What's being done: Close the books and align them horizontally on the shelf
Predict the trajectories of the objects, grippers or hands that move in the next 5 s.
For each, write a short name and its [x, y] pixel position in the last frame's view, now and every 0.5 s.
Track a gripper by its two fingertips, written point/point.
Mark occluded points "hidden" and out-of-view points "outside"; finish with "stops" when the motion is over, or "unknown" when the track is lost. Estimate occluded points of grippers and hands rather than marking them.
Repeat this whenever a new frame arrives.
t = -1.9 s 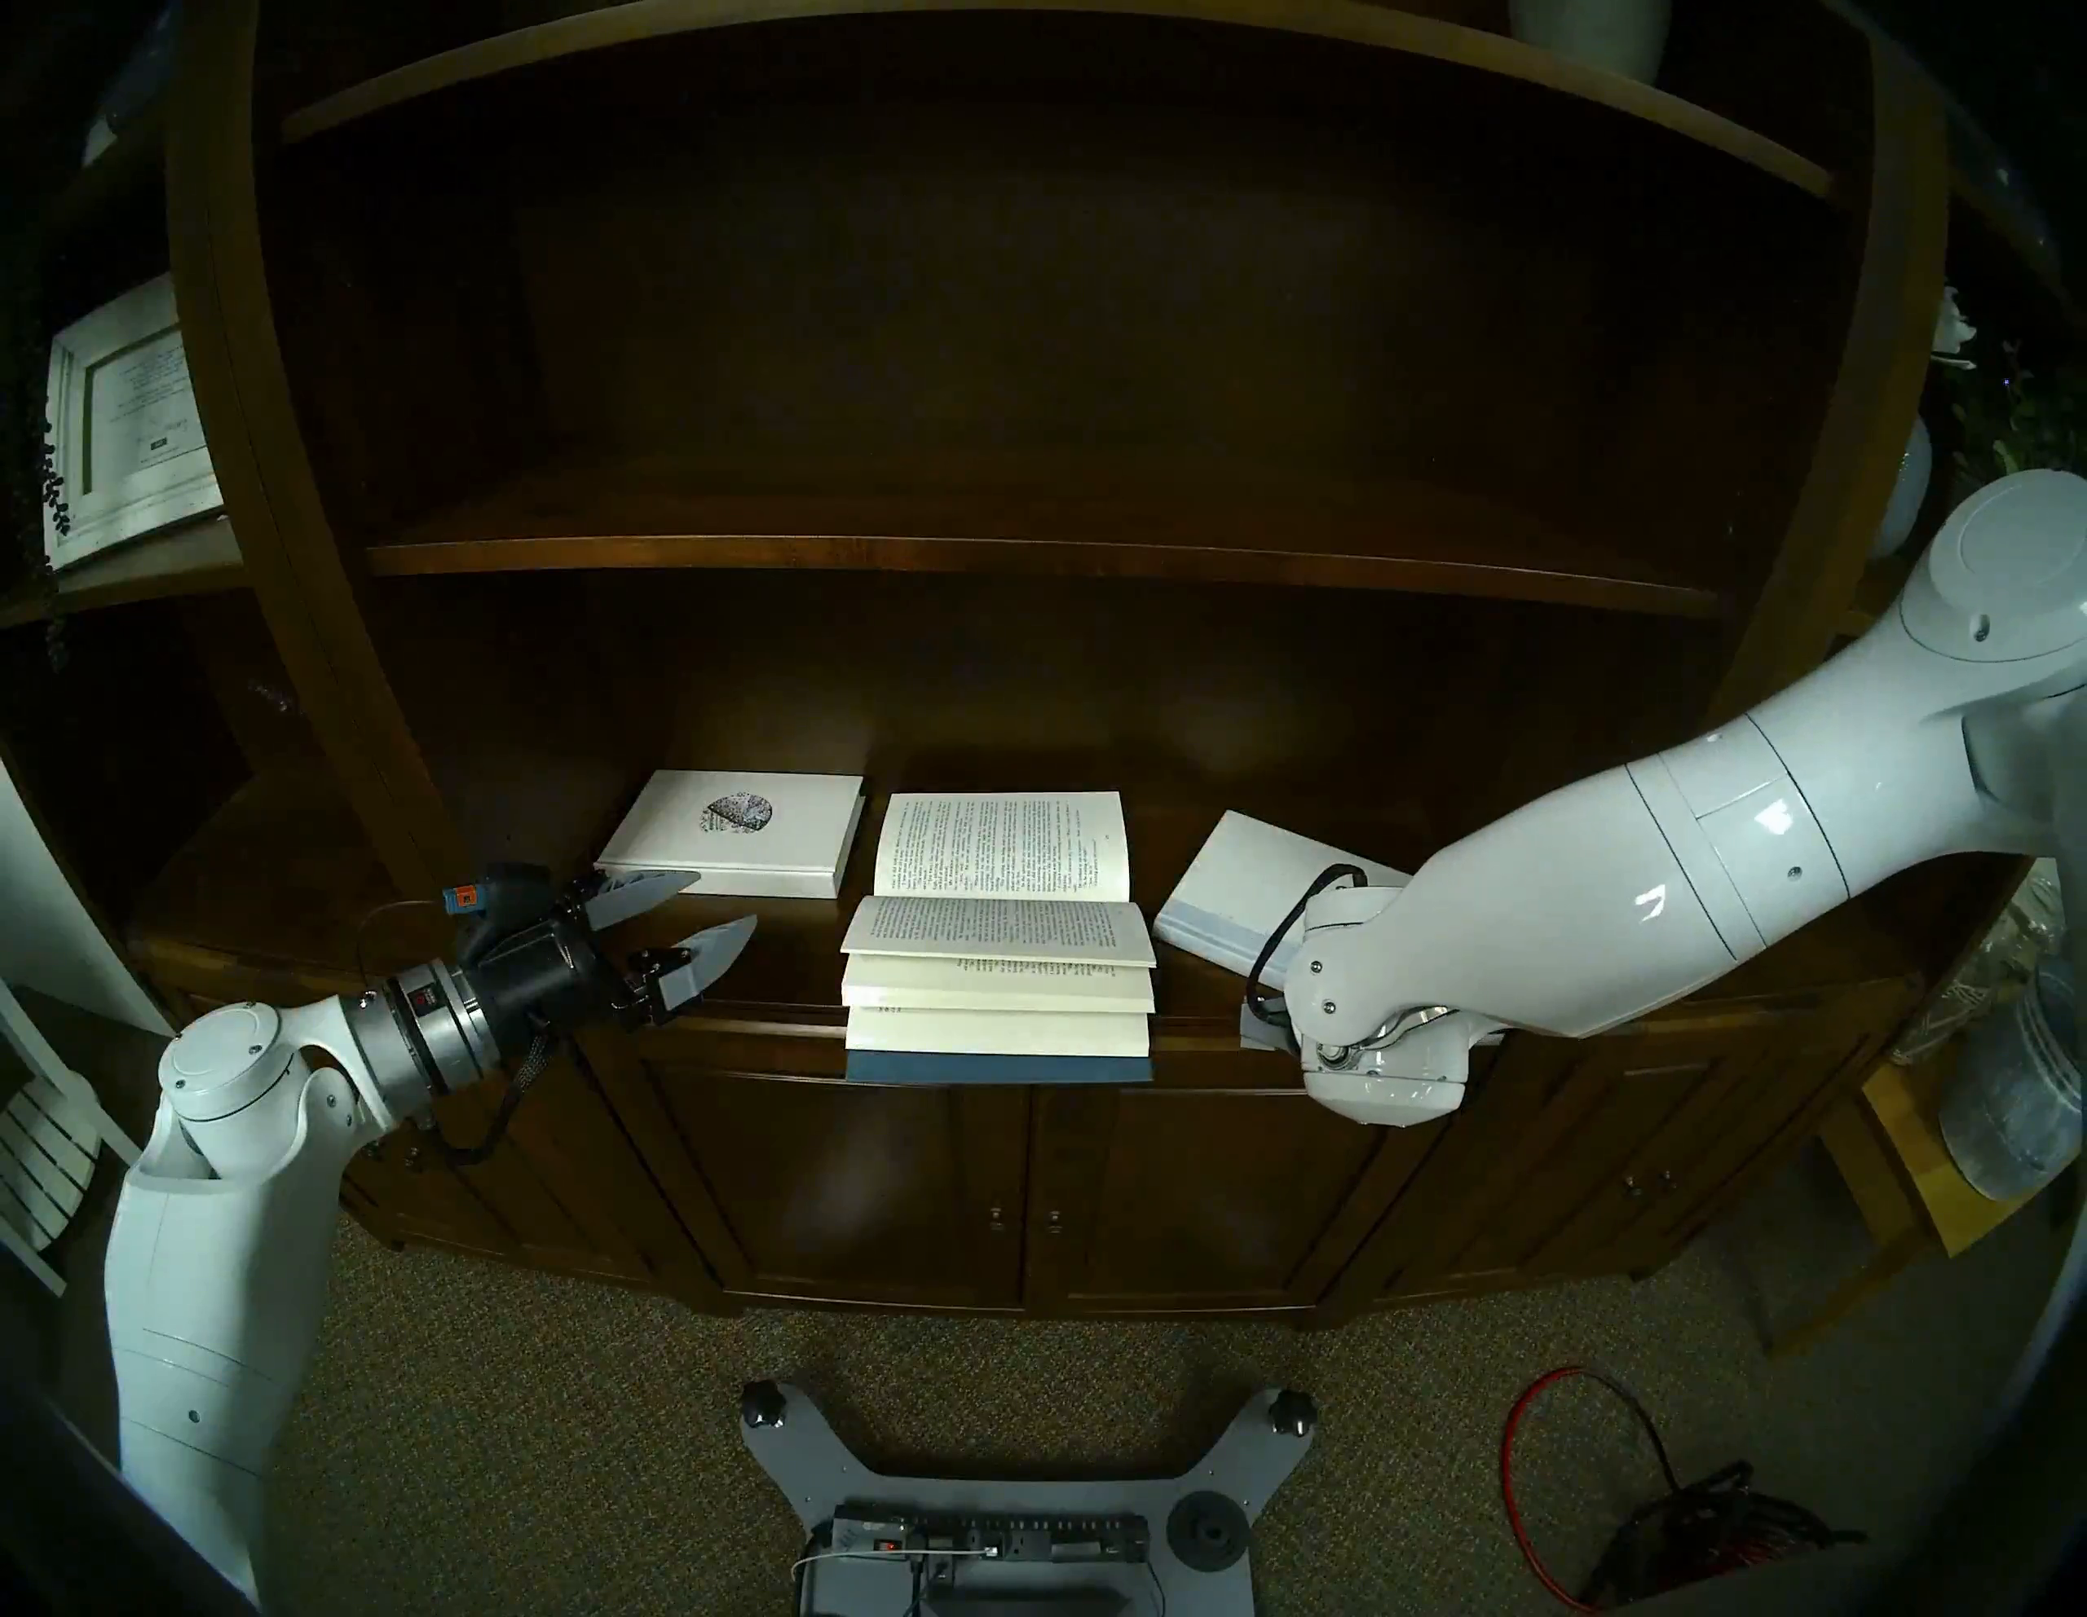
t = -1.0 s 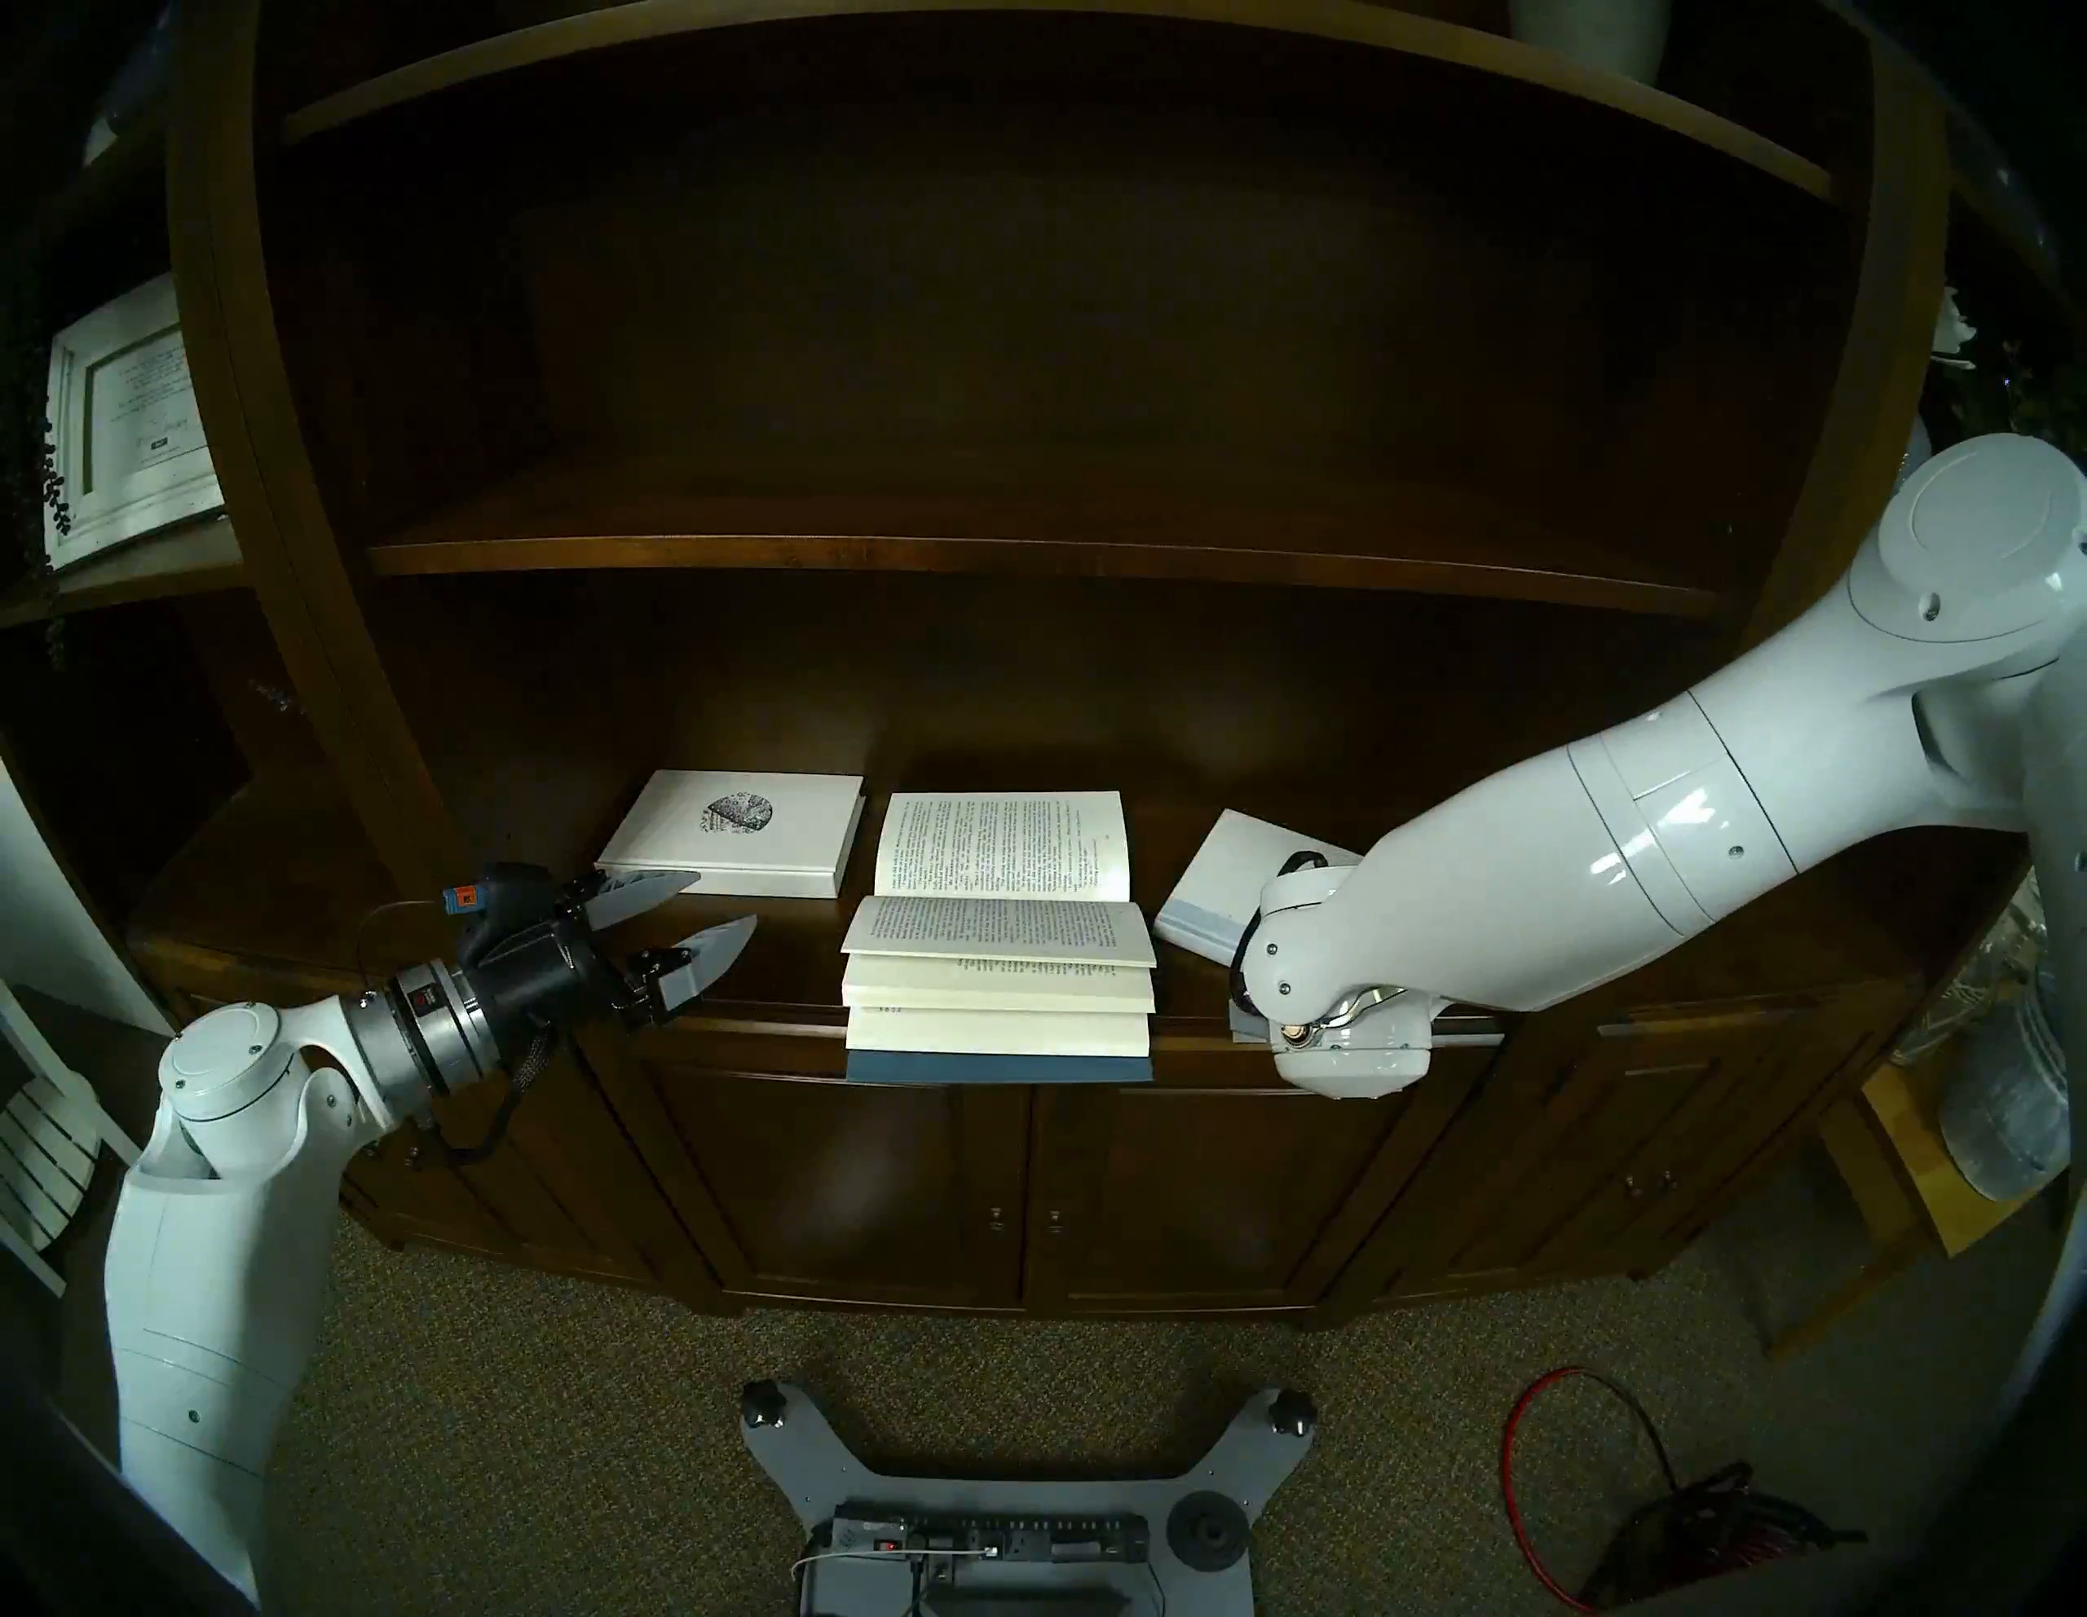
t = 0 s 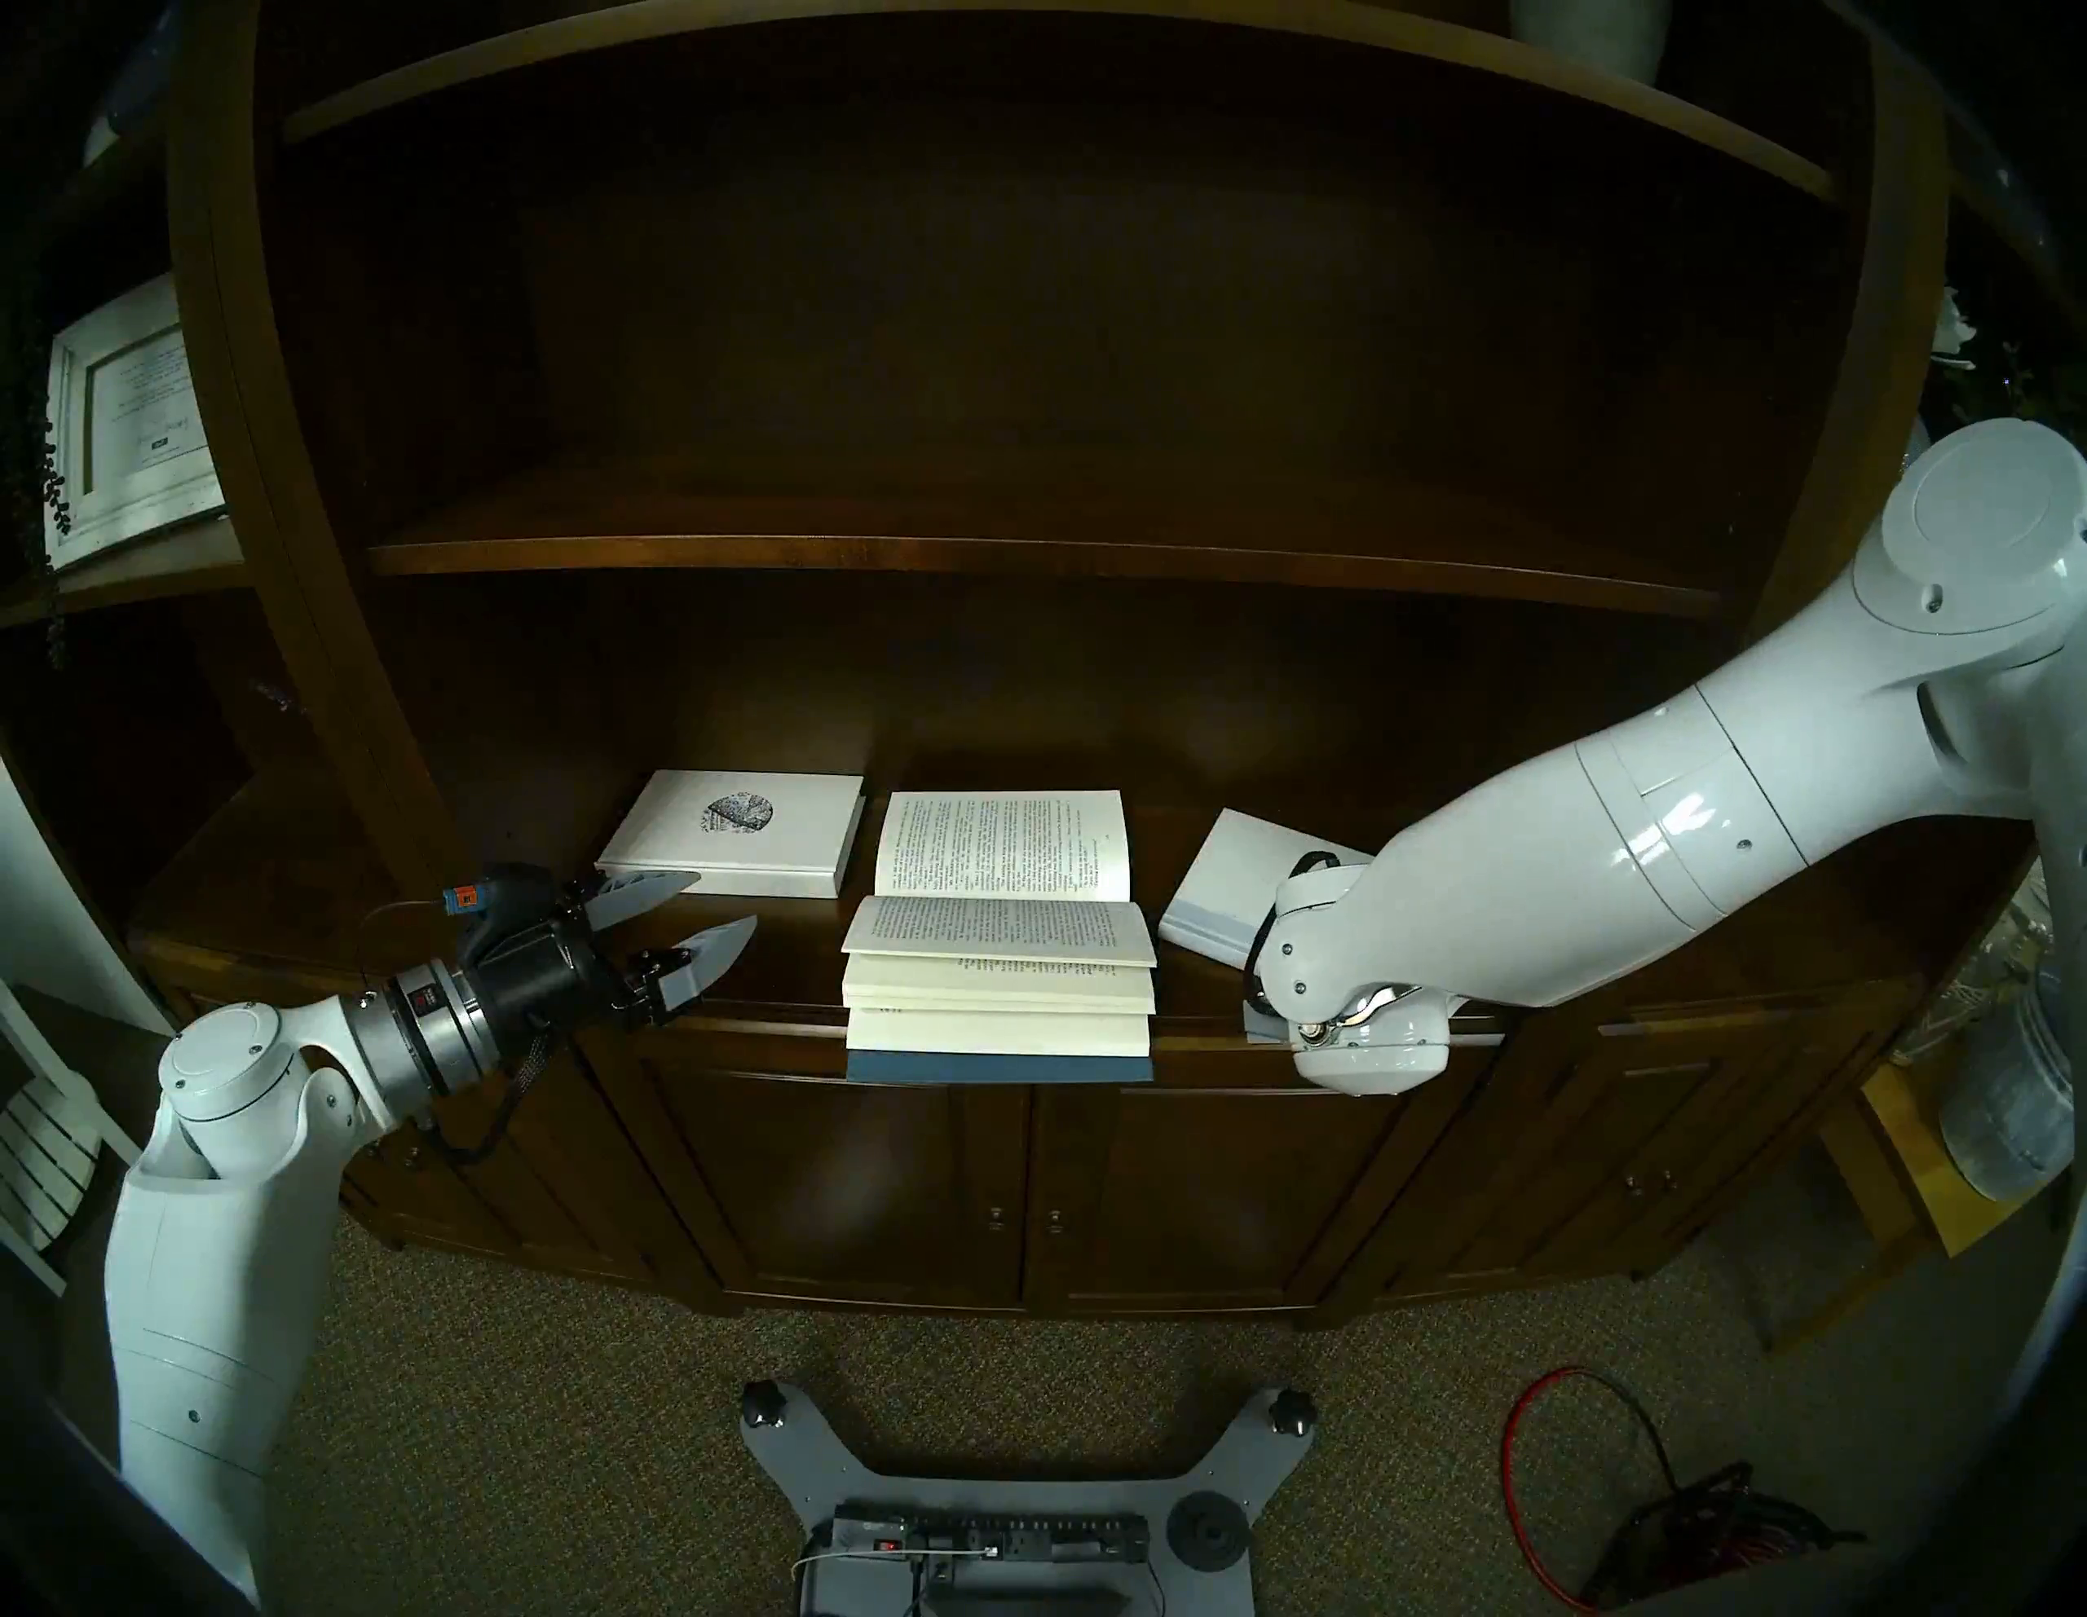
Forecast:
plain white book: [1308, 916] [1311, 913] [1313, 910] [1316, 908] [1319, 900] [1321, 896] [1321, 896] [1321, 896] [1323, 893] [1332, 875] [1340, 867]
robot's right gripper: [1379, 1018]/[1277, 1021] [1419, 1023]/[1318, 1019] [1420, 1024]/[1321, 1017] [1444, 1020]/[1345, 1010] [1445, 1016]/[1348, 1005] [1436, 912]/[1342, 897] [1413, 949]/[1315, 938] [1387, 974]/[1289, 964] [1373, 988]/[1278, 976] [1396, 951]/[1302, 947] [1420, 941]/[1326, 939]

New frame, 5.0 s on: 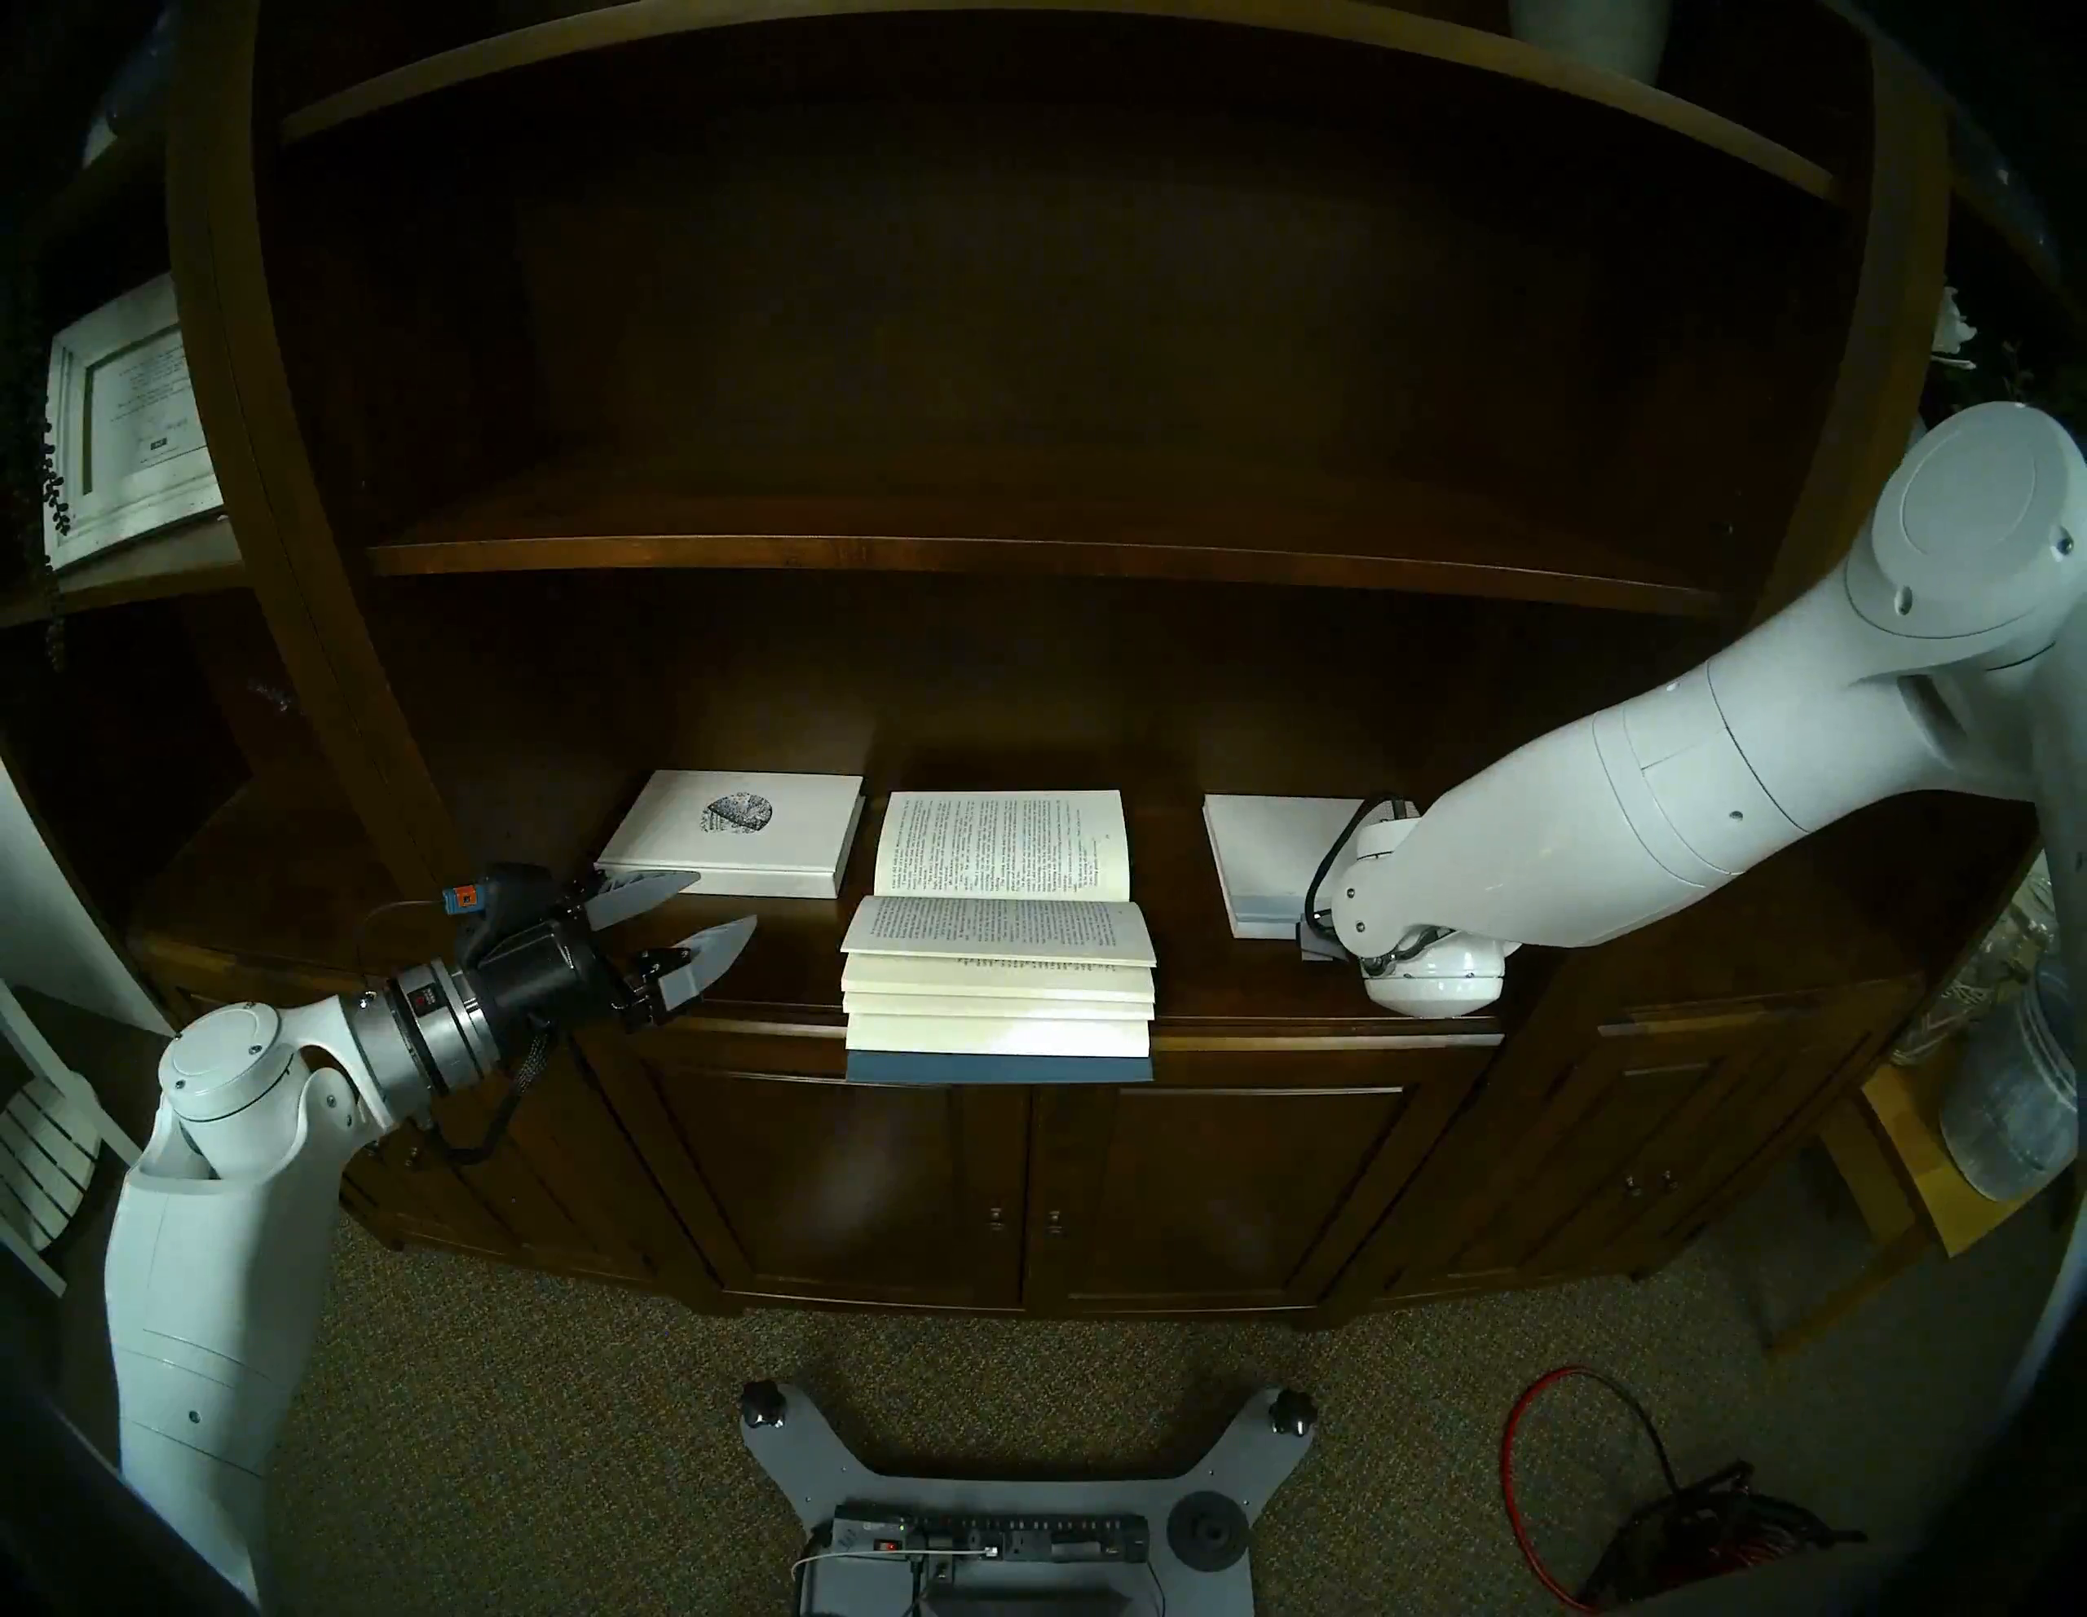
robot's right gripper: [1420, 941]/[1326, 939] [1427, 959]/[1331, 961] [1420, 1042]/[1317, 1046] [1312, 1120]/[1207, 1144] [1227, 1131]/[1128, 1182] [1157, 1154]/[1062, 1207] [1121, 1141]/[1022, 1181] [1129, 1103]/[1027, 1132] [1120, 1101]/[1019, 1127] [1134, 1075]/[1024, 1103] [1133, 1083]/[1026, 1109]

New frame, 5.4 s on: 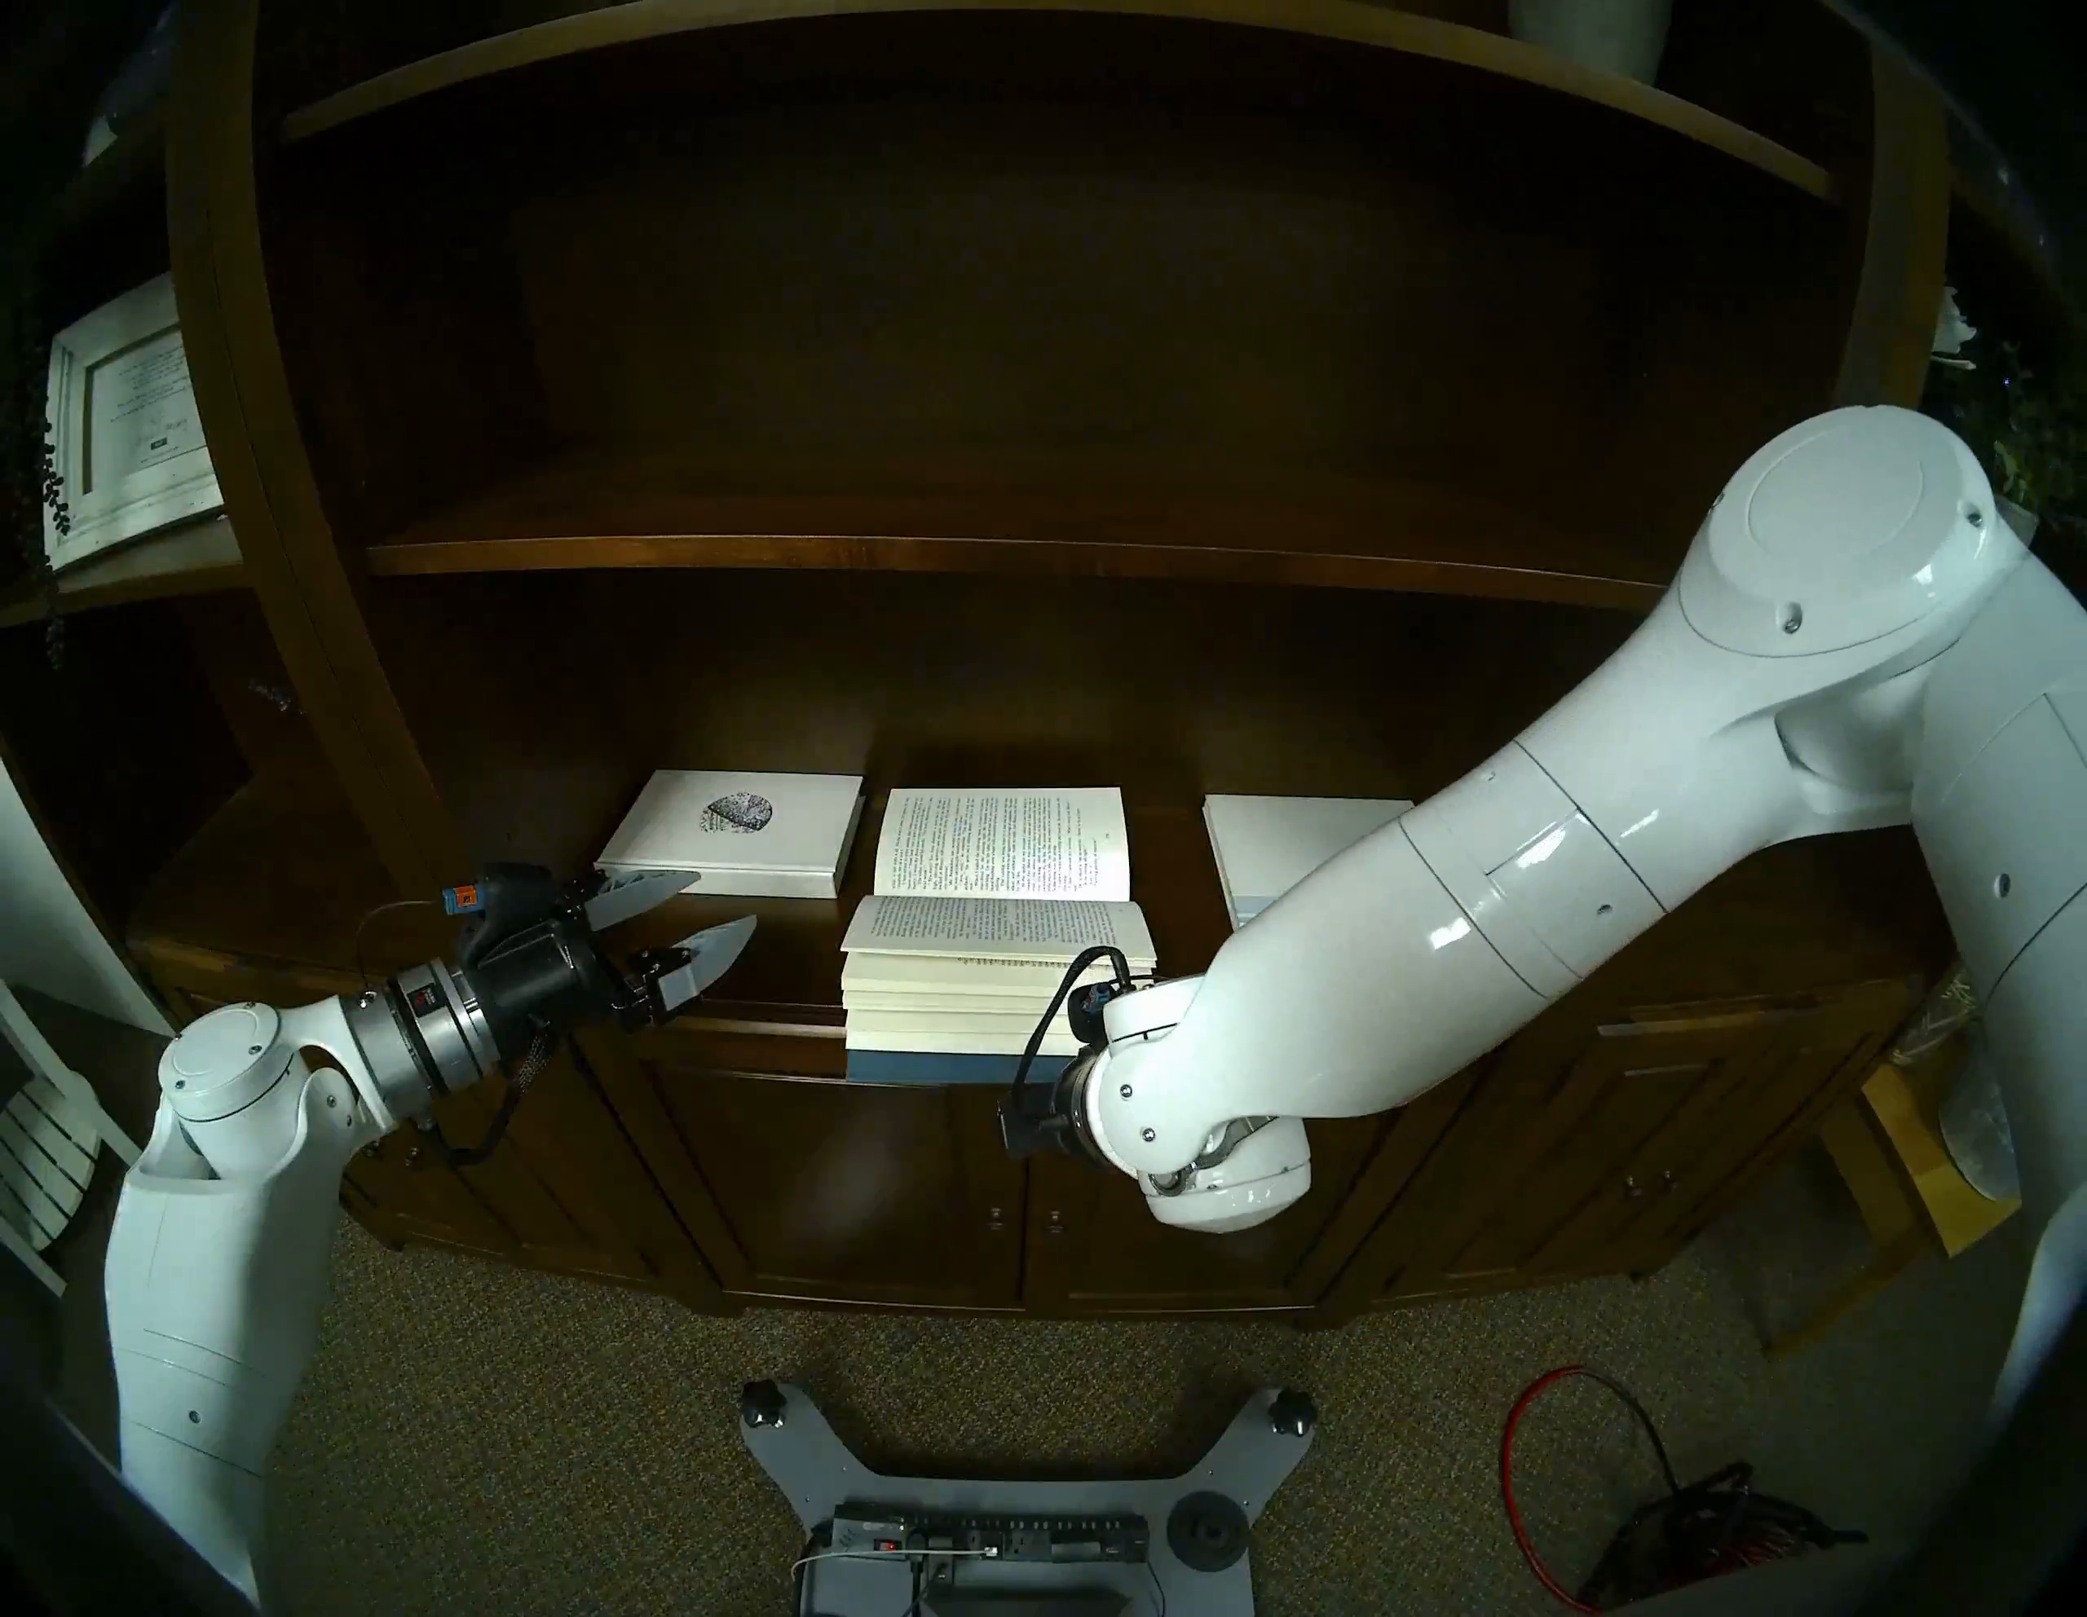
blue hardcover book: [998, 936] [990, 933] [986, 919] [989, 864] [993, 835] stops
robot's right gripper: [1125, 1104]/[1025, 1123] [1097, 1104]/[1001, 1119] [1110, 1073]/[1007, 1093] [1116, 973]/[1013, 998] [1083, 841]/[986, 871] [1111, 871]/[1017, 900] [1155, 984]/[1059, 1025] [1256, 1092]/[1160, 1145] [1348, 1024]/[1260, 1078] [1364, 1030]/[1304, 1109] [1328, 1032]/[1282, 1124]

